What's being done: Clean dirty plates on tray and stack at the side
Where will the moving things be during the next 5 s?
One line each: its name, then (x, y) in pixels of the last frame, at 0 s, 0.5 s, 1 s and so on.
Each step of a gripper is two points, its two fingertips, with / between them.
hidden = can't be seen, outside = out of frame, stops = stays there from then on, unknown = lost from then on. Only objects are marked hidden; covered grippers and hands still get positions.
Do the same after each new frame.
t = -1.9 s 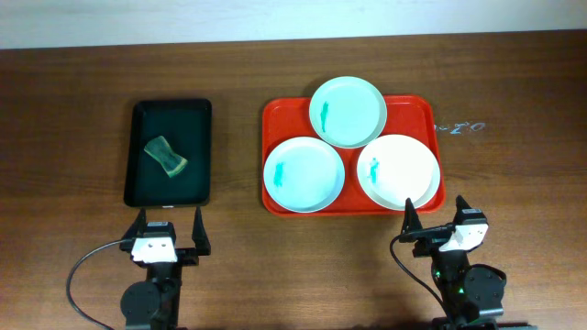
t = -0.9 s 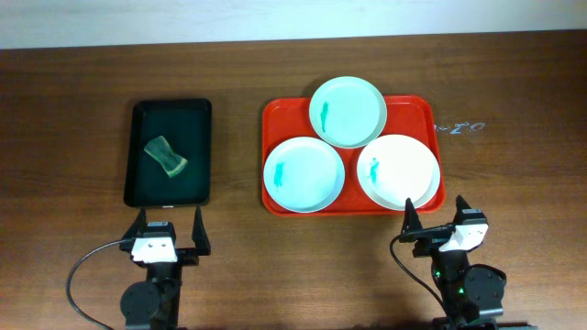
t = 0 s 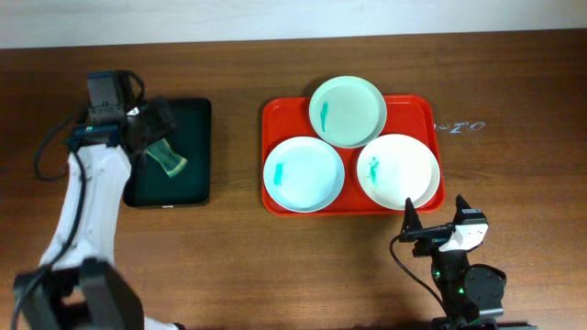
green and yellow sponge: (165, 157) (167, 157) (168, 158) (165, 149) (179, 119) (293, 140) (305, 174) (306, 174) (308, 174) (308, 174) (295, 170)
robot's left gripper: (126, 138)/(167, 116) (158, 150)/(168, 143) (175, 163)/(177, 161) (153, 162)/(176, 147) (160, 128)/(160, 128) (310, 159)/(310, 159) (220, 108)/(266, 106) (198, 120)/(244, 115) (198, 120)/(244, 115) (293, 168)/(313, 170) (271, 161)/(271, 161)
robot's right gripper: (409, 200)/(456, 197) (409, 200)/(456, 197) (409, 200)/(456, 197) (409, 200)/(456, 197) (409, 200)/(456, 197) (409, 200)/(456, 197) (414, 195)/(461, 192) (413, 109)/(471, 87) (332, 175)/(347, 176) (342, 175)/(342, 175) (340, 175)/(340, 175)

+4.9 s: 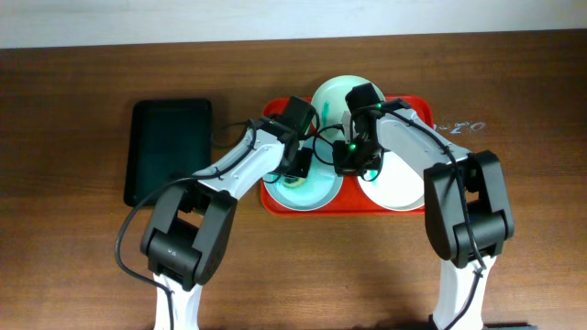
green and yellow sponge: (295, 170) hidden hidden (176, 139) (221, 137) (276, 152) (281, 153) hidden hidden hidden (193, 142)
light blue plate: (304, 173) (304, 174) (308, 159) (312, 110) (310, 163) (305, 164) (300, 164) (301, 164) (303, 164) (305, 152) (338, 124)
robot's left gripper: (294, 170)/(294, 170) (290, 192)/(290, 192) (246, 121)/(246, 121) (173, 137)/(173, 137) (230, 134)/(230, 134) (285, 147)/(285, 147) (265, 151)/(265, 151) (257, 154)/(257, 154) (271, 160)/(271, 160) (198, 131)/(198, 131) (188, 137)/(188, 137)
robot's right gripper: (340, 175)/(340, 175) (340, 176)/(340, 176) (352, 161)/(352, 161) (331, 97)/(331, 97) (345, 166)/(346, 166) (339, 158)/(339, 158) (334, 160)/(334, 160) (335, 161)/(335, 161) (336, 161)/(336, 161) (348, 106)/(349, 106) (341, 94)/(341, 93)

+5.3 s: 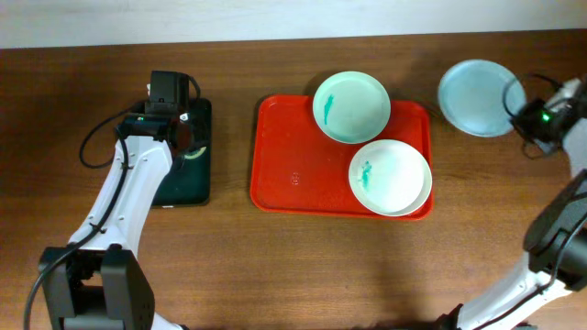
green and yellow sponge: (193, 142) (193, 142) (193, 142) (193, 142) (264, 144) (308, 148) (312, 148) hidden (301, 136) hidden (170, 130)
light blue plate: (482, 98) (483, 124) stops
pale green plate: (351, 107) (351, 107) (351, 107) (321, 137) (313, 148) (310, 149) (306, 150) (305, 150) (306, 150) (315, 138) (328, 84)
robot's left gripper: (187, 137)/(187, 137) (187, 137)/(187, 137) (187, 137)/(187, 137) (187, 137)/(187, 137) (278, 130)/(278, 130) (277, 145)/(277, 145) (295, 140)/(295, 140) (298, 160)/(298, 160) (304, 134)/(304, 134) (246, 108)/(246, 108) (164, 125)/(164, 125)
robot's right gripper: (510, 117)/(511, 118) (466, 75)/(490, 89) (379, 99)/(394, 98) (355, 134)/(355, 134) (346, 144)/(346, 144) (344, 144)/(345, 144) (343, 145)/(343, 145) (342, 145)/(342, 145) (342, 145)/(342, 145) (353, 122)/(354, 122) (320, 60)/(320, 60)

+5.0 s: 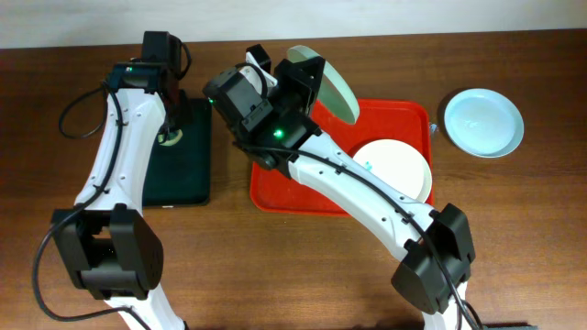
green and yellow sponge: (170, 129) (172, 131) (173, 129) (185, 129) (216, 130) (247, 131) (269, 134) (279, 141) (296, 139) hidden (271, 155)
pale green plate: (324, 85) (410, 92) (487, 122) stops
white plate: (390, 178) (390, 178) (390, 178) (379, 174) (348, 164) (316, 153) (295, 145) (294, 145) stops
robot's left gripper: (164, 125)/(164, 125) (166, 126)/(166, 126) (166, 125)/(166, 125) (169, 123)/(169, 123) (170, 123)/(170, 123) (181, 119)/(181, 119) (287, 138)/(287, 138) (250, 128)/(250, 128) (284, 133)/(284, 133) (256, 106)/(256, 106) (265, 150)/(283, 150)
robot's right gripper: (321, 60)/(321, 60) (511, 98)/(511, 98) (466, 112)/(499, 125) (398, 168)/(424, 157) (392, 197)/(415, 192) (384, 149)/(385, 149) (330, 141)/(330, 141) (326, 143)/(326, 143) stops

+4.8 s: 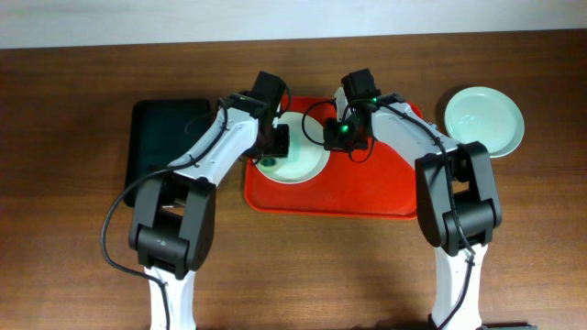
green and yellow sponge: (271, 154) (271, 156) (287, 153) (279, 144) (271, 135) (230, 140) (173, 148) stops
white plate: (291, 148) (291, 148) (291, 148) (290, 146) (290, 146) (305, 135) (331, 115) (363, 105) (432, 103) (492, 113) (484, 120)
robot's left gripper: (266, 152)/(284, 152) (272, 152)/(273, 152) (295, 149)/(295, 149) (279, 143)/(279, 143) (287, 124)/(287, 124) (206, 101)/(206, 101) (161, 149)/(177, 141) (138, 127)/(178, 106) stops
robot's right gripper: (326, 147)/(326, 147) (326, 147)/(327, 147) (327, 147)/(327, 147) (326, 146)/(326, 146) (326, 147)/(326, 147) (331, 129)/(331, 129) (352, 84)/(353, 84) (340, 80)/(340, 80) (528, 108)/(528, 108) (518, 129)/(518, 129) (505, 132)/(540, 155)

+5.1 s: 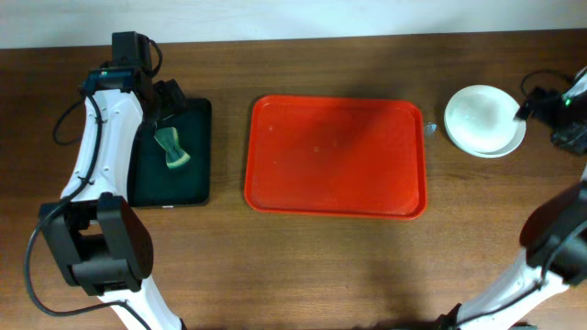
robot's left gripper: (138, 127)/(178, 106) (139, 127)/(178, 106) (139, 127)/(178, 106) (139, 128)/(178, 107) (139, 128)/(178, 107) (139, 128)/(178, 107) (139, 128)/(178, 107) (139, 140)/(180, 119) (112, 174)/(159, 150) (133, 199)/(184, 193) (153, 209)/(201, 208)
robot's right gripper: (514, 116)/(554, 140) (358, 168)/(405, 151) (359, 172)/(406, 154) (408, 206)/(457, 195) (407, 200)/(456, 189) (402, 203)/(449, 193) stops

